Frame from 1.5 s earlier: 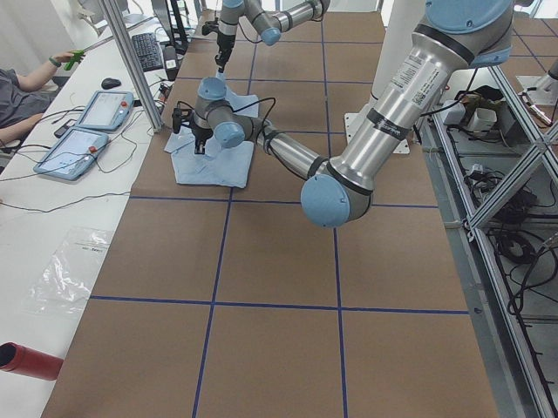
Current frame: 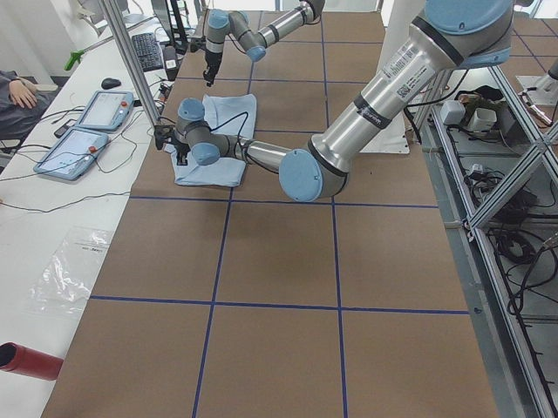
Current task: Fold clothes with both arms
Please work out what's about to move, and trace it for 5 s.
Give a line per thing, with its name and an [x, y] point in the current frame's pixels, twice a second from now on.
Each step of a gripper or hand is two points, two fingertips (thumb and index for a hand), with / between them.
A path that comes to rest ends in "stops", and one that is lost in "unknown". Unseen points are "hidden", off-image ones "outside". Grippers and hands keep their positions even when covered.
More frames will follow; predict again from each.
light blue shirt: [214, 142] [214, 142] [214, 142] [214, 142] [214, 142] [215, 141] [238, 127] [259, 116] [276, 111] [292, 106] [295, 105]
hand on the right: [31, 94]/[35, 104] [31, 102]/[36, 112] [25, 103]/[30, 112] [19, 104]/[25, 110] [15, 104]/[21, 109] [12, 101]/[18, 107] stops
robot's left gripper: [180, 163]/[180, 162] [182, 169]/[180, 151] [185, 167]/[183, 147] [186, 164]/[184, 144] [187, 164]/[185, 144] [187, 164]/[185, 144] [190, 162]/[188, 141] [196, 159]/[192, 139] [198, 158]/[194, 137] [202, 156]/[199, 135] [233, 141]/[229, 122]
robot's right gripper: [211, 85]/[212, 84] [211, 89]/[216, 82] [232, 94]/[236, 86] [249, 99]/[252, 91] [252, 99]/[253, 97] [256, 96]/[256, 96] [271, 85]/[271, 85] [302, 75]/[302, 75] [344, 76]/[344, 76] [355, 80]/[352, 78] [332, 77]/[327, 74]

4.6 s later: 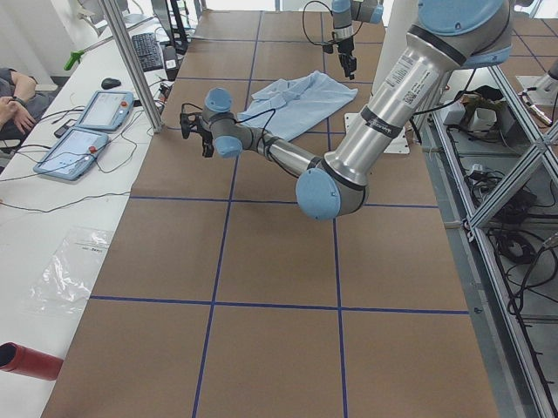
light blue shirt: [295, 105] [295, 105] [295, 105] [295, 105] [293, 107] [288, 111] [282, 116] [273, 119] [263, 122] [257, 124] [257, 124]
robot's left gripper: [204, 155]/[202, 135] [239, 138]/[235, 120] [267, 138]/[261, 122] [280, 147]/[275, 133] [281, 145]/[278, 137] [270, 141]/[270, 141] [241, 144]/[241, 144] [212, 144]/[212, 143] [199, 138]/[199, 138] [197, 140]/[197, 131] [204, 149]/[205, 131]
robot's right gripper: [353, 81]/[350, 79] [328, 77]/[322, 73] [308, 71]/[304, 66] [304, 72]/[301, 68] [303, 72]/[300, 68] [302, 72]/[299, 67] [299, 71]/[297, 66] [298, 71]/[296, 66] [297, 71]/[295, 66] [295, 73]/[293, 67] [290, 81]/[288, 74]

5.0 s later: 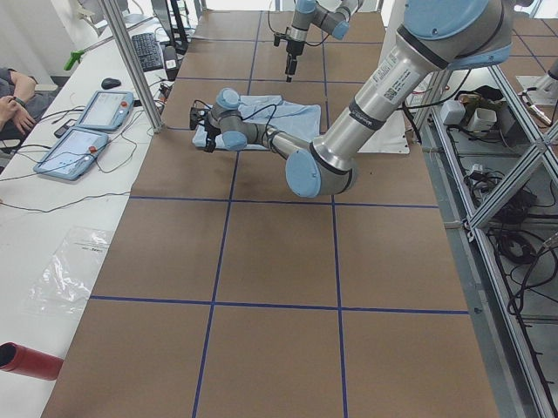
robot's left gripper: [203, 149]/[204, 131] [225, 148]/[227, 130] [233, 147]/[234, 128] [233, 147]/[235, 128] [234, 145]/[236, 127] [237, 143]/[239, 125] stops
robot's right gripper: [290, 81]/[288, 74] [297, 102]/[294, 91] [303, 113]/[300, 101] [305, 114]/[301, 102] [305, 115]/[301, 102] [301, 109]/[297, 96] [300, 91]/[295, 78] [291, 90]/[287, 78] [280, 104]/[276, 91] [278, 108]/[274, 95] [275, 104]/[271, 90]

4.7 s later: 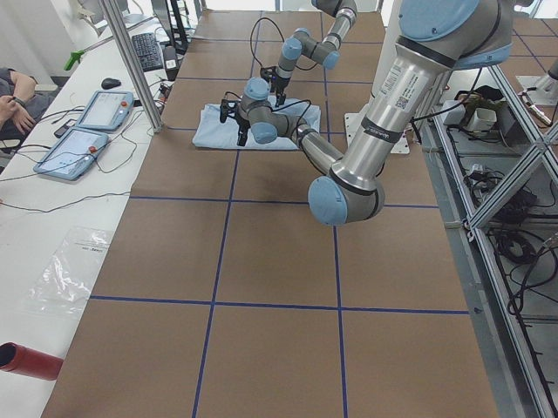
robot's left gripper: [240, 145]/[241, 126] [240, 141]/[242, 122] [241, 134]/[243, 115] [270, 132]/[269, 112] [311, 139]/[306, 122] [321, 148]/[315, 133] [319, 148]/[314, 136] [316, 148]/[312, 139] stops
robot's right gripper: [278, 108]/[274, 94] [271, 97]/[266, 83] [263, 80]/[258, 67] [271, 73]/[267, 63] [279, 71]/[279, 62] [287, 74]/[286, 65] stops

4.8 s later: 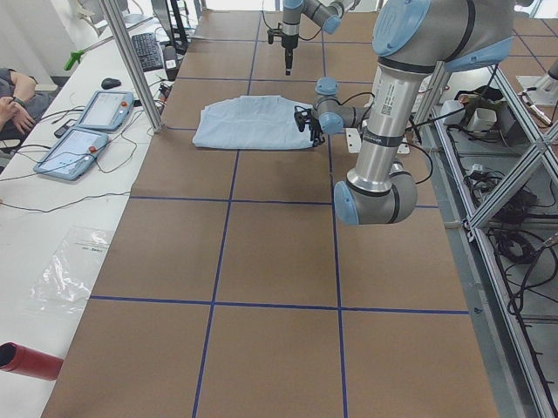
robot's left gripper: [315, 147]/[312, 141] [314, 145]/[314, 143] [314, 141]/[314, 141] [312, 139]/[312, 139] stops
robot's right gripper: [289, 76]/[288, 67] [289, 76]/[289, 68] [293, 83]/[294, 74] [301, 98]/[306, 89] [304, 110]/[313, 101] [309, 116]/[318, 106] [312, 116]/[320, 106] [313, 116]/[321, 106] [314, 116]/[320, 110] [315, 116]/[319, 112] [316, 113]/[316, 113]

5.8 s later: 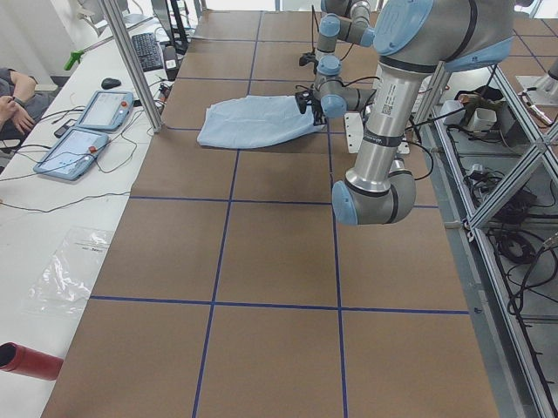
light blue shirt: [260, 122] [272, 122] [282, 124] [282, 126] [276, 127] [269, 128] [265, 129] stops
robot's left gripper: [314, 127]/[314, 127] [326, 117]/[326, 116] [339, 111]/[339, 111] [319, 120]/[319, 119] [289, 116]/[289, 116] [264, 119]/[264, 119] [251, 123]/[250, 123] [247, 126]/[247, 125] [243, 129]/[243, 129] [237, 135]/[233, 125] [223, 150]/[218, 132]
robot's right gripper: [317, 103]/[318, 103] [325, 96]/[325, 96] [338, 90]/[338, 90] [322, 93]/[323, 92] [295, 94]/[296, 94] [272, 95]/[273, 95] [261, 99]/[262, 99] [254, 106]/[254, 106] [250, 109]/[250, 109] [243, 109]/[249, 104] [238, 104]/[247, 97]

